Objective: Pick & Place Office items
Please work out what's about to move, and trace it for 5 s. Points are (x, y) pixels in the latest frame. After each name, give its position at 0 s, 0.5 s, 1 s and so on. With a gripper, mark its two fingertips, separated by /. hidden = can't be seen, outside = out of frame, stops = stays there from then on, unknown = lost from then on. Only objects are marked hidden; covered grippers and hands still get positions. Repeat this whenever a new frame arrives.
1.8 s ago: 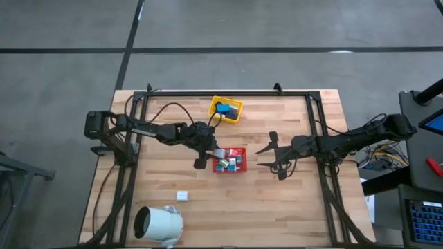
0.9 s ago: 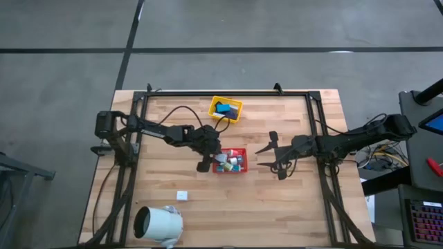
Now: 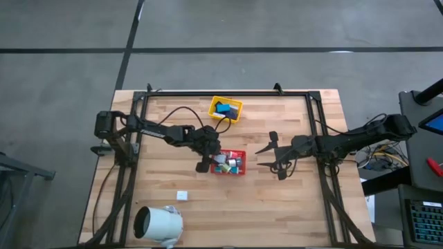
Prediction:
robot's left gripper: (221, 157)/(219, 164) (223, 157)/(220, 167) (223, 154)/(219, 164) (211, 155)/(208, 166) (206, 161)/(203, 172) (203, 163)/(200, 175) (195, 169)/(193, 181) (191, 176)/(189, 188) (189, 183)/(188, 195) (186, 189)/(184, 201) (183, 191)/(183, 202)

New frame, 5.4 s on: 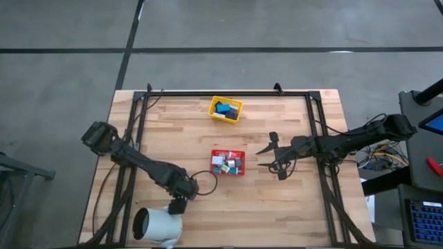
white charger block: hidden hidden hidden hidden hidden hidden hidden (204, 187) (209, 184) (216, 182) (223, 175)
robot's left gripper: (183, 190)/(182, 202) (183, 190)/(182, 201) (184, 190)/(183, 198) (184, 190)/(183, 198) (188, 188)/(186, 196) (192, 187)/(190, 194) (197, 184)/(195, 192) (204, 184)/(203, 192) (212, 182)/(210, 190) (219, 178)/(218, 187) (227, 172)/(225, 181)

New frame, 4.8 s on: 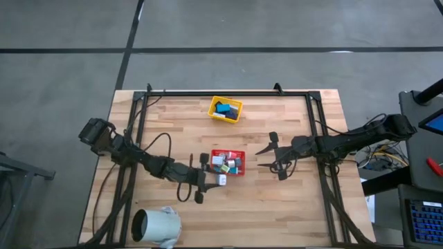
white charger block: (221, 180) (226, 168) (230, 159) (233, 158) (236, 158) (238, 159) (239, 159) (240, 160) (237, 158) (235, 158) hidden
robot's left gripper: (224, 176)/(223, 185) (229, 165)/(228, 174) (232, 156)/(231, 165) (239, 154)/(239, 162) (241, 155)/(240, 164) (241, 156)/(240, 164) (241, 156)/(240, 164) (243, 158)/(242, 165) (240, 156)/(240, 164) (233, 154)/(233, 162) (229, 156)/(227, 164)
robot's right gripper: (257, 165)/(255, 155) (258, 162)/(256, 153) (263, 160)/(261, 150) (263, 158)/(262, 148) (268, 159)/(267, 149) (277, 156)/(276, 146) (283, 155)/(282, 145) stops

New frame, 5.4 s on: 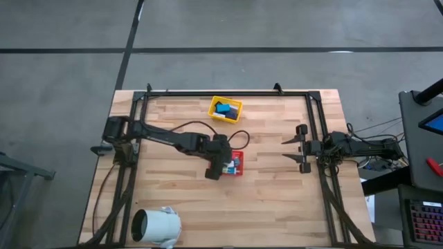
robot's left gripper: (227, 156)/(226, 164) (226, 158)/(223, 165) (226, 157)/(223, 166) (226, 157)/(223, 166) (229, 157)/(225, 166) (233, 154)/(230, 164) (235, 147)/(232, 158) (225, 132)/(224, 145) (201, 130)/(200, 143) (186, 137)/(184, 150) (184, 133)/(181, 146)

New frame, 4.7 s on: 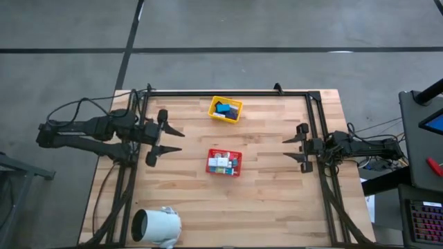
robot's left gripper: (185, 136)/(182, 149) (183, 132)/(180, 145) (181, 135)/(178, 148) (176, 139)/(172, 152) (170, 143)/(166, 155) (174, 146)/(171, 158) (176, 149)/(173, 160) (173, 147)/(170, 159) (176, 146)/(174, 157) stops

